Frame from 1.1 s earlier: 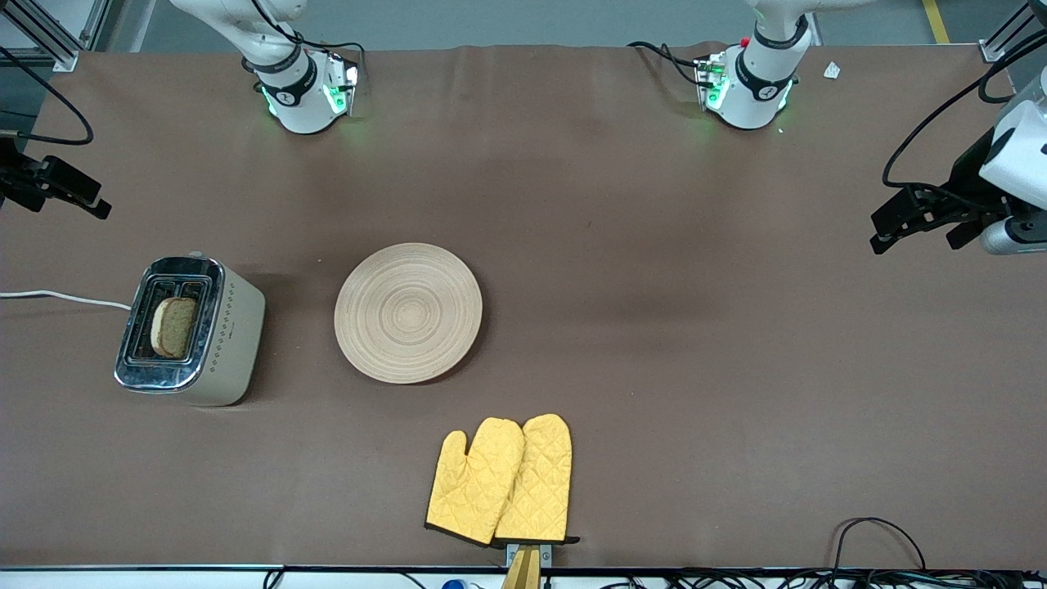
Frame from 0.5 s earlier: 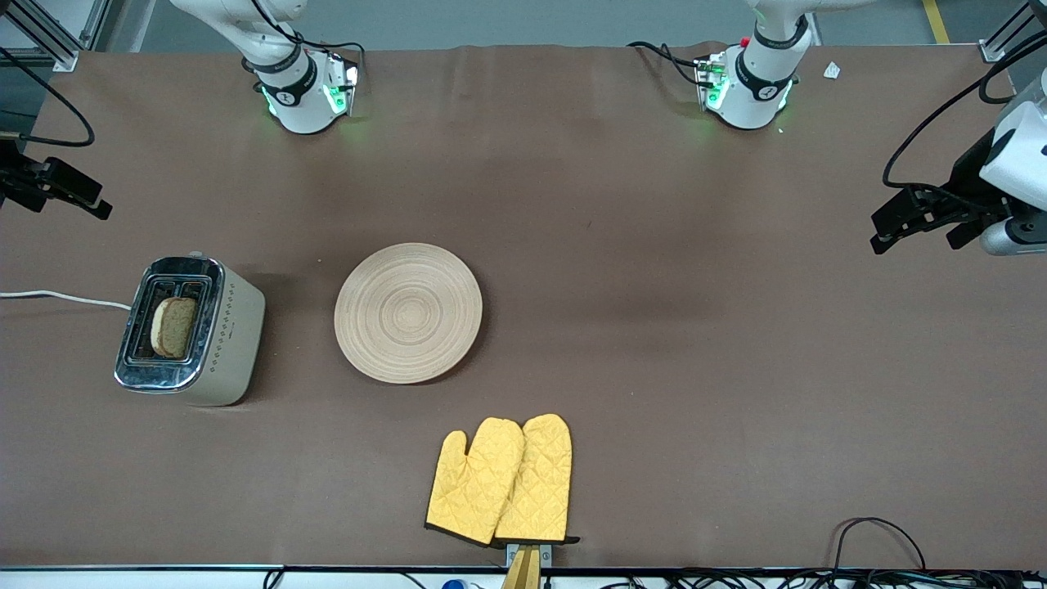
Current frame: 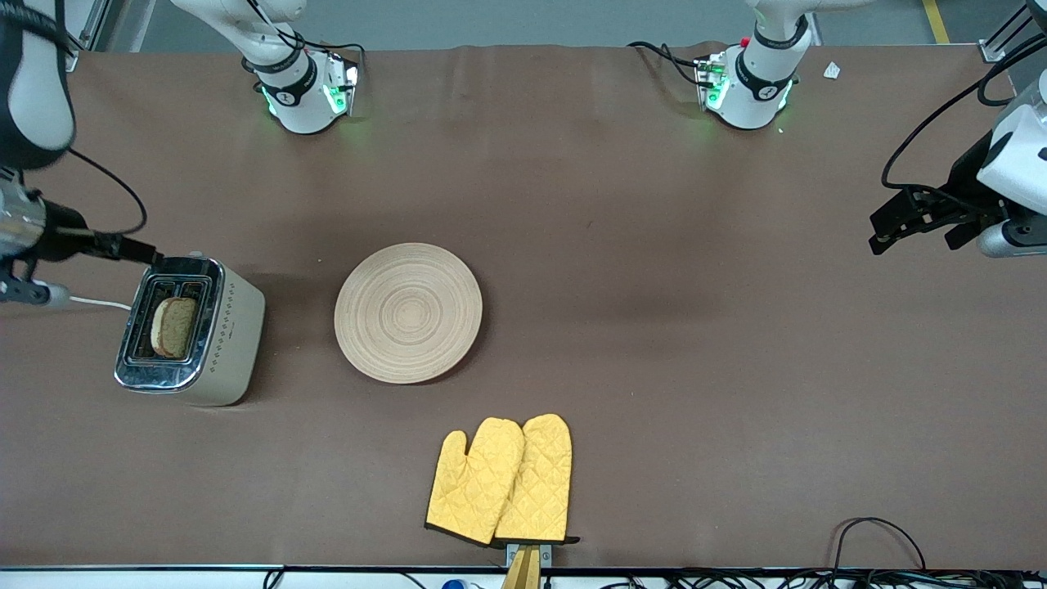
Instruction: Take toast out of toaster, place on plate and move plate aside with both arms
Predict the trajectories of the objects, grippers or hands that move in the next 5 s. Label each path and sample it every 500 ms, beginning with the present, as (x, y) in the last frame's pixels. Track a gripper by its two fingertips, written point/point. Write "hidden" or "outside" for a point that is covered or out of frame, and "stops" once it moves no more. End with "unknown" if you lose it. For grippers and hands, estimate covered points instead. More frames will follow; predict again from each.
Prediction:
slice of toast: (173, 327) (173, 327) (173, 327) (173, 327) (179, 322) (245, 311) (380, 311) (404, 303) (422, 313) (403, 314) (397, 317)
robot's left gripper: (876, 248)/(946, 244) (875, 249)/(945, 245) (875, 249)/(945, 245) (876, 249)/(945, 245) (876, 249)/(945, 245) (876, 249)/(945, 245) (850, 250)/(914, 247) (732, 310)/(769, 307) (605, 340)/(634, 332) (512, 327)/(542, 321) (475, 317)/(507, 313)
robot's right gripper: (106, 251)/(157, 259) (134, 293)/(182, 301) (134, 303)/(181, 311) (154, 312)/(172, 314) (150, 308)/(154, 308) (226, 298)/(228, 298) (369, 292)/(372, 292) (384, 288)/(386, 288) (396, 304)/(398, 304) (368, 302)/(370, 302) (338, 305)/(356, 307)

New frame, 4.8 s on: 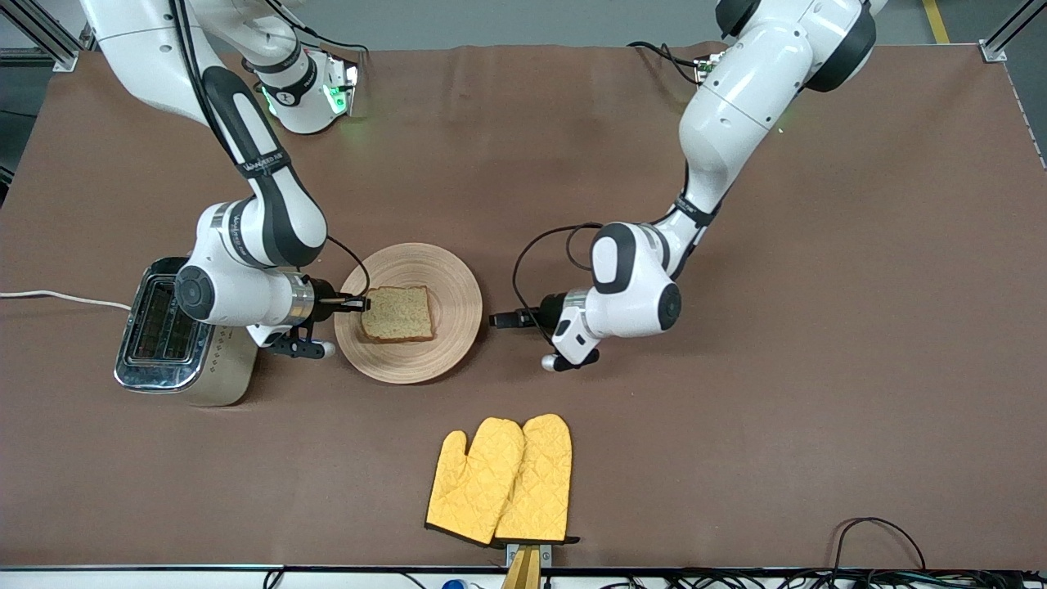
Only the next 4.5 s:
slice of toast: (396, 314) (398, 321) (398, 321) (413, 330) (471, 340) (579, 348) (666, 351) (736, 353) stops
round wooden plate: (409, 313) (409, 313) (410, 313) (425, 322) (485, 333) (599, 343) (685, 346) (754, 349) stops
robot's left gripper: (490, 321)/(521, 316) (459, 313)/(491, 310) (460, 311)/(471, 311) (459, 316)/(464, 317) (544, 344)/(548, 344) (699, 355)/(701, 357) (811, 354)/(812, 356) (814, 358)/(814, 359) (837, 362)/(848, 375) (839, 348)/(895, 365)
robot's right gripper: (361, 303)/(367, 303) (294, 310)/(328, 314) (146, 313)/(199, 317) (16, 268)/(78, 278) (10, 197)/(73, 202) (57, 196)/(118, 204) (45, 200)/(107, 209) (43, 208)/(108, 216) (12, 226)/(80, 235) (18, 226)/(87, 235)

